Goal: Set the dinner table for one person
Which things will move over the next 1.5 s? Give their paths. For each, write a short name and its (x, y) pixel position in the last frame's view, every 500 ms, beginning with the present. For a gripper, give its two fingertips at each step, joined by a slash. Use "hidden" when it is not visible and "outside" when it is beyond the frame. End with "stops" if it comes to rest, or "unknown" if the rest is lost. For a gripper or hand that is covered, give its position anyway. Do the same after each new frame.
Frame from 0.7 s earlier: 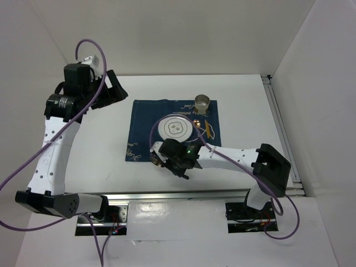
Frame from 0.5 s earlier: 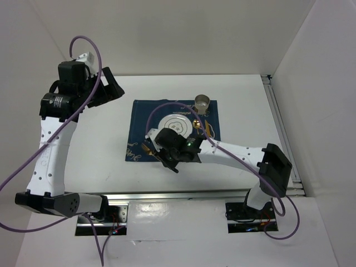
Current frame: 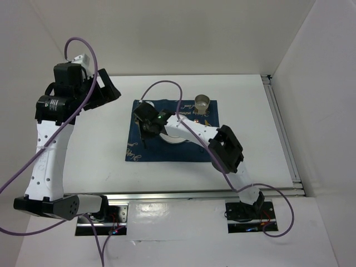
robot's left gripper: (101, 100)/(119, 93) (103, 104)/(121, 97) (104, 106)/(121, 99) (103, 108)/(122, 101)
robot's right gripper: (142, 139)/(144, 138) (145, 138)/(147, 138) (142, 133)/(148, 134) (188, 122)/(207, 127)

